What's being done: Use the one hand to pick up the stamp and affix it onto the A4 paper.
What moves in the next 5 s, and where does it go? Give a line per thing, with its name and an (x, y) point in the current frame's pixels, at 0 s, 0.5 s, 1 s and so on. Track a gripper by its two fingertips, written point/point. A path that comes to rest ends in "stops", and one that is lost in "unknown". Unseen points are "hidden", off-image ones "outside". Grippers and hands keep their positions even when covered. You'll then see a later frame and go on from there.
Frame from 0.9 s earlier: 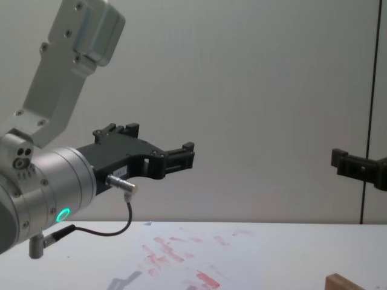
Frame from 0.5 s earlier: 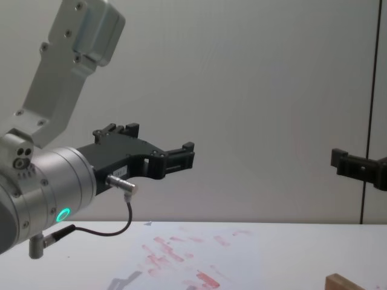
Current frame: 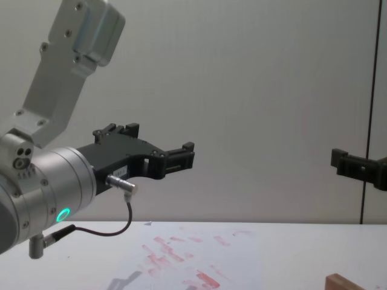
wooden block stamp: (345, 289) (345, 289) (345, 289) (345, 289) (345, 289) (345, 289) (345, 289) (337, 280) (322, 262) (308, 245) (258, 216)
robot's right gripper: (332, 158)/(386, 149) (339, 162)/outside (354, 192)/outside (353, 244)/outside (341, 284)/outside outside/(381, 280) outside/(364, 280) outside/(348, 284) outside/(341, 287) (315, 264)/(326, 259) (248, 211)/(259, 207)

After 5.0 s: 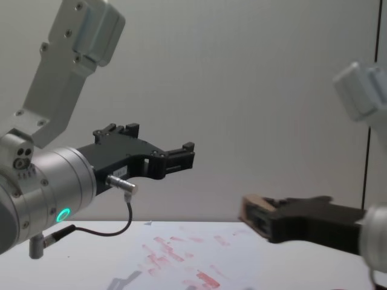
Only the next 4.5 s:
wooden block stamp: (258, 216) (215, 245) (203, 281) (200, 289) (192, 255) (203, 183) (272, 185) (343, 220) (361, 247) (353, 264)
robot's right gripper: (248, 211)/(259, 207) (206, 242)/(216, 237) (193, 281)/(203, 275) outside/(201, 287) (183, 263)/(194, 258) (188, 168)/(199, 165) (262, 179)/(273, 177) (332, 214)/(344, 211) (349, 242)/(361, 237) (340, 262)/(352, 257)

